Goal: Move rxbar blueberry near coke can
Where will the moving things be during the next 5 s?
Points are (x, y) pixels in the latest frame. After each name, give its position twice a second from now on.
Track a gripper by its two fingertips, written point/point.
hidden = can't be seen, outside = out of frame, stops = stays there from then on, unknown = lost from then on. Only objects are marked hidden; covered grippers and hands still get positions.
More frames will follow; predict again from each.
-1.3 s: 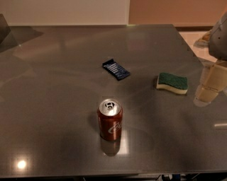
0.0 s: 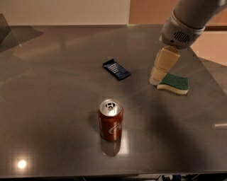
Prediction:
blue snack bar: (116, 70) (116, 70) (116, 70) (116, 70) (116, 70) (116, 69) (116, 69) (116, 68) (115, 70) (115, 76) (116, 86)
robot gripper: (154, 83)/(161, 40) (134, 80)/(152, 43) (121, 78)/(144, 48) (113, 77)/(136, 53) (109, 76)/(133, 55) (111, 76)/(132, 59) (116, 77)/(127, 67) (119, 76)/(126, 69) (120, 77)/(126, 71) (122, 83)/(126, 75) (125, 93)/(127, 85)

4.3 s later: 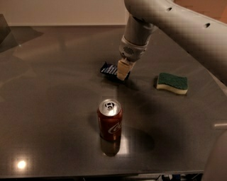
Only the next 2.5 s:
blue snack bar: (115, 72) (116, 83) (116, 93) (120, 101) (120, 104) (122, 108)
robot gripper: (121, 79)/(126, 72) (124, 90)/(127, 82) (127, 100)/(128, 91) (131, 107)/(131, 98) (131, 110)/(131, 100) (132, 117)/(131, 94)

